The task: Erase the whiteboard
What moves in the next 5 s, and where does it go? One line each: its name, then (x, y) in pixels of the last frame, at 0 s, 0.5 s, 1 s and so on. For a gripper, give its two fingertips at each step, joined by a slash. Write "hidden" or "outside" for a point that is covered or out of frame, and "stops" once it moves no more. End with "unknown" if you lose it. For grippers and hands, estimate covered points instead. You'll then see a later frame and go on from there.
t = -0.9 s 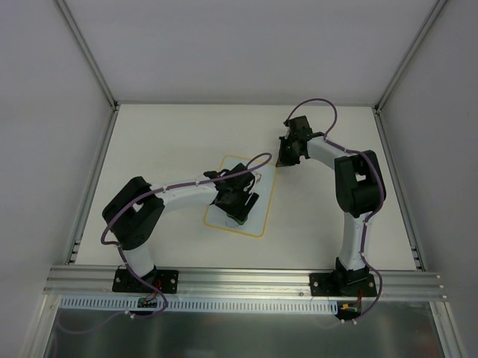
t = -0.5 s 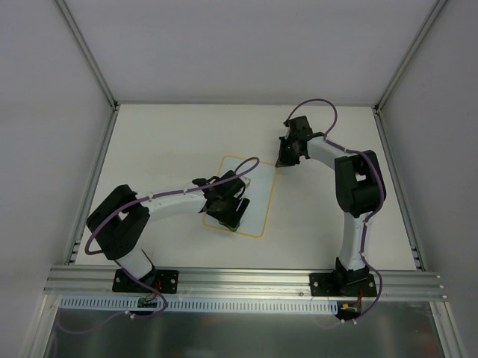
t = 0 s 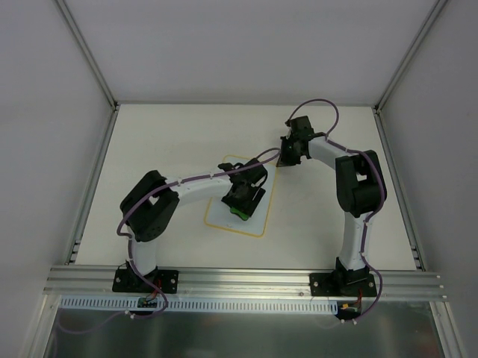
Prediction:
green bone-shaped eraser: (240, 213) hidden hidden (208, 215) (200, 206) (184, 189) (174, 170) (170, 165) stops
yellow-framed whiteboard: (242, 196) (242, 196) (242, 196) (239, 193) (237, 190) stops
robot's left gripper: (234, 207)/(249, 215) (237, 207)/(251, 217) (219, 217)/(234, 224) (201, 213)/(218, 216) (190, 204)/(206, 205) (176, 185)/(193, 182) (166, 172)/(181, 166) (158, 169)/(179, 160) (142, 142)/(167, 131) (114, 128)/(146, 120) (66, 146)/(104, 135)
robot's right gripper: (278, 165)/(278, 165) (279, 165)/(279, 165) (279, 165)/(279, 165) (278, 166)/(278, 166) (279, 166)/(279, 166) (279, 166)/(281, 167) (281, 152)/(303, 156) (293, 154)/(317, 157) (311, 143)/(338, 146) (352, 133)/(387, 137) (378, 143)/(417, 149)

